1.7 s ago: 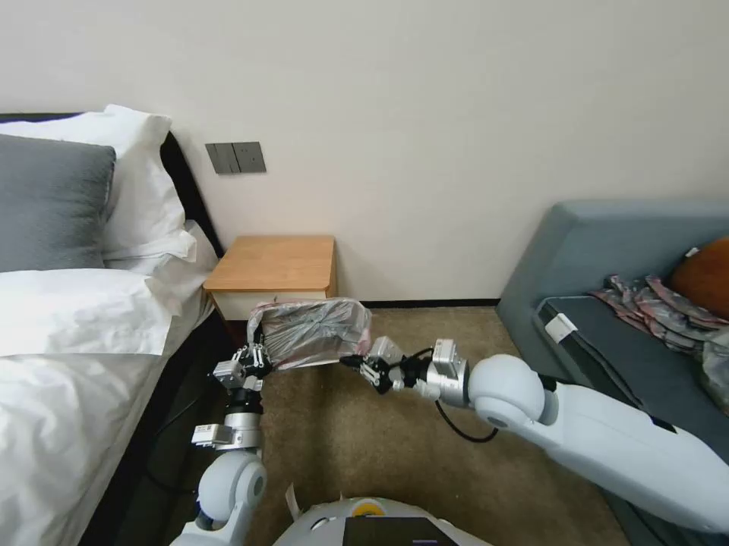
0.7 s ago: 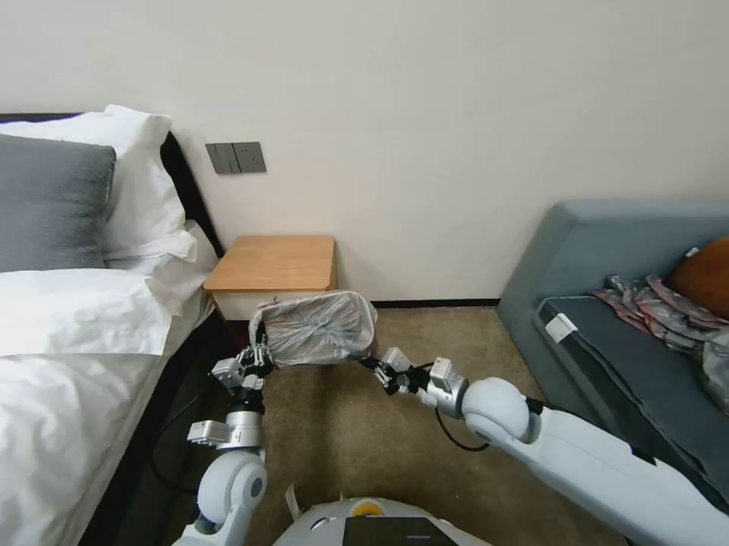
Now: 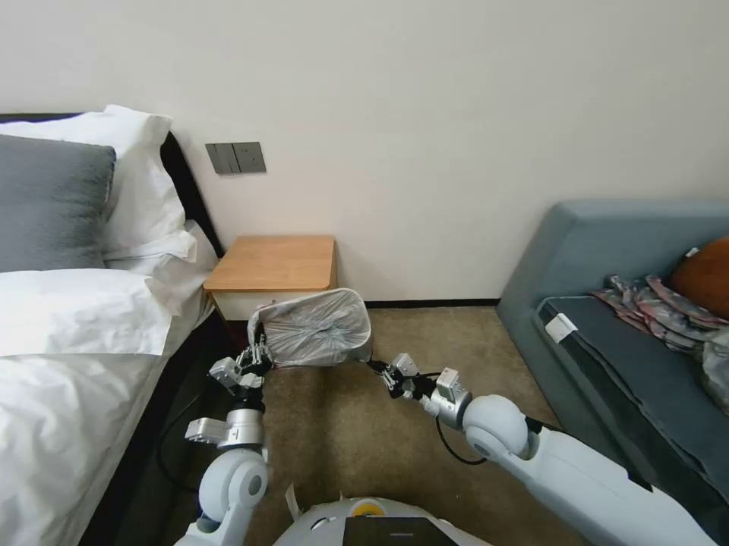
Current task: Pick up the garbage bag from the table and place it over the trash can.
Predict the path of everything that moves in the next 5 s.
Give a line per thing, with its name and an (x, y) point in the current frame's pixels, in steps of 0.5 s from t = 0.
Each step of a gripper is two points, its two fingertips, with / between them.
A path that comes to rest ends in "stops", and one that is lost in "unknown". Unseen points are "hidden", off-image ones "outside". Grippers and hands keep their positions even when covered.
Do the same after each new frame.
robot's right gripper: (368, 364)/(368, 364) (377, 363)/(363, 379) (409, 342)/(380, 355) (377, 310)/(371, 290) (372, 305)/(369, 284) (366, 300)/(363, 290) (365, 296)/(365, 296) (367, 299)/(367, 299) (366, 293)/(366, 293) (373, 304)/(368, 299) (389, 317)/(375, 306)

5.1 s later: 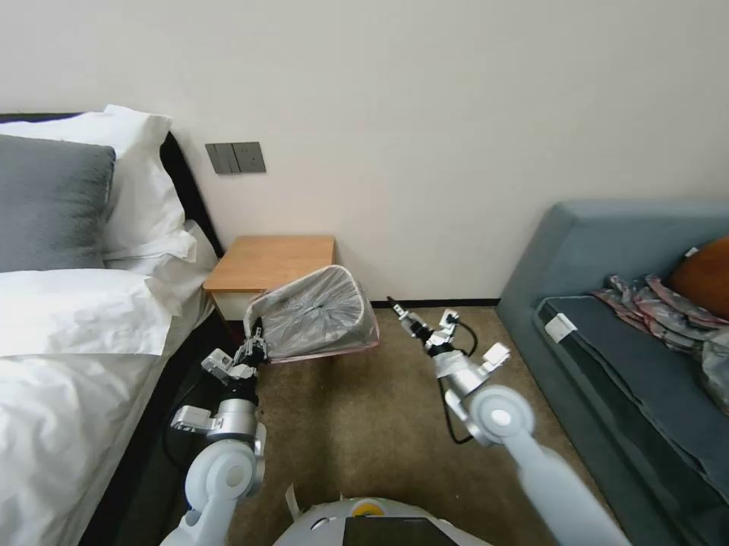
light green trash can: (313, 317) (317, 330) (321, 342) (323, 345) (325, 341) (327, 341) (328, 343) (329, 344) (328, 345) (322, 346) (320, 359)
gray plastic garbage bag: (316, 316) (318, 329) (321, 341) (323, 344) (325, 340) (327, 340) (328, 341) (329, 343) (328, 344) (322, 344) (320, 358)
robot's left gripper: (258, 319)/(260, 318) (272, 326)/(274, 325) (275, 327)/(278, 327) (275, 327)/(277, 327) (277, 326)/(280, 326) (279, 324)/(282, 324) (280, 325)/(283, 324) (282, 325)/(284, 324) (279, 328)/(282, 328) (273, 334)/(276, 333) (269, 352)/(271, 351)
robot's right gripper: (392, 317)/(377, 305) (374, 276)/(353, 288) (302, 332)/(298, 346) (293, 344)/(293, 344) (306, 342)/(306, 342) (312, 341)/(312, 342) (316, 340)/(316, 341) (323, 338)/(323, 339) (317, 335)/(317, 335) (316, 333)/(316, 333) (353, 296)/(340, 309)

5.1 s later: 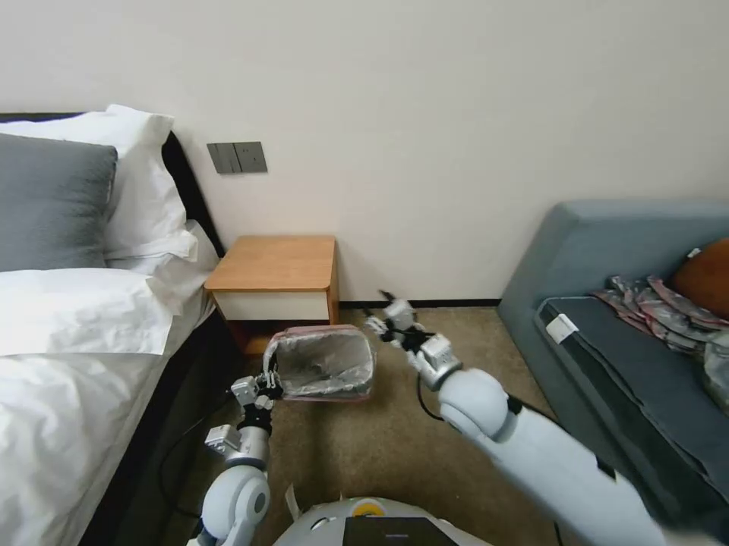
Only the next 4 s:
light green trash can: (320, 363) (331, 398) (347, 417) (352, 419) (354, 419) stops
gray plastic garbage bag: (320, 362) (331, 396) (347, 415) (352, 417) (354, 416) (355, 413) stops
robot's left gripper: (272, 357)/(274, 356) (284, 386)/(286, 386) (304, 403)/(306, 403) (311, 407)/(314, 406) (299, 407)/(321, 402) (280, 400)/(316, 395) (255, 376)/(295, 374) (248, 360)/(292, 359) (232, 381)/(280, 380)
robot's right gripper: (386, 292)/(366, 305) (443, 312)/(403, 325) (454, 319)/(411, 330) (454, 319)/(411, 330) (453, 321)/(411, 331) (446, 324)/(405, 334) (449, 334)/(408, 342) (480, 349)/(437, 353) (502, 384)/(456, 383)

